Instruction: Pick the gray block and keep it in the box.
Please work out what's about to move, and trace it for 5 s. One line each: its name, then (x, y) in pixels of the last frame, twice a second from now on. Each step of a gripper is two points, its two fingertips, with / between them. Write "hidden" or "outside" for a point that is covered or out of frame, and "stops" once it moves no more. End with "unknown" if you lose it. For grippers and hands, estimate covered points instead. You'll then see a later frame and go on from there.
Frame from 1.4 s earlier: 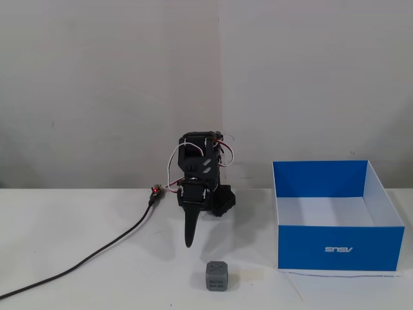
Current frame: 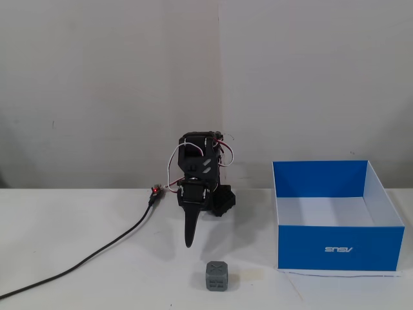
gray block: (217, 276) (217, 276) (217, 276) (217, 276) (217, 276) (217, 276) (217, 276) (217, 276) (217, 278) (245, 242) (280, 204)
gripper: (192, 248)/(192, 248) (192, 248)/(192, 248) (193, 247)/(193, 247) (196, 230)/(196, 230) (207, 237)/(206, 238) (214, 248)/(212, 258) (217, 262)/(214, 275) (222, 268)/(219, 283) (223, 273)/(221, 283) (236, 251)/(236, 259) (284, 202)/(292, 203)

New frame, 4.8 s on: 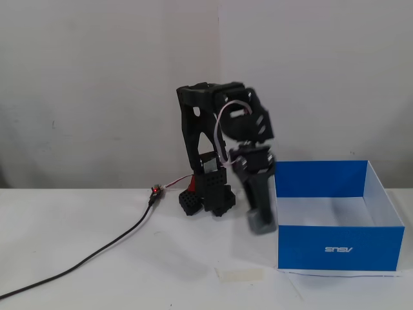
gray block: (262, 220) (307, 179) (323, 176) (326, 178) (320, 220) (313, 223) stops
gripper: (263, 221)/(268, 224) (303, 181)/(314, 180) (316, 179)/(329, 176) (318, 181)/(331, 178) (316, 184)/(332, 180) (285, 205)/(285, 205) (223, 229)/(223, 229) (192, 244)/(192, 244) (191, 250)/(191, 250) stops

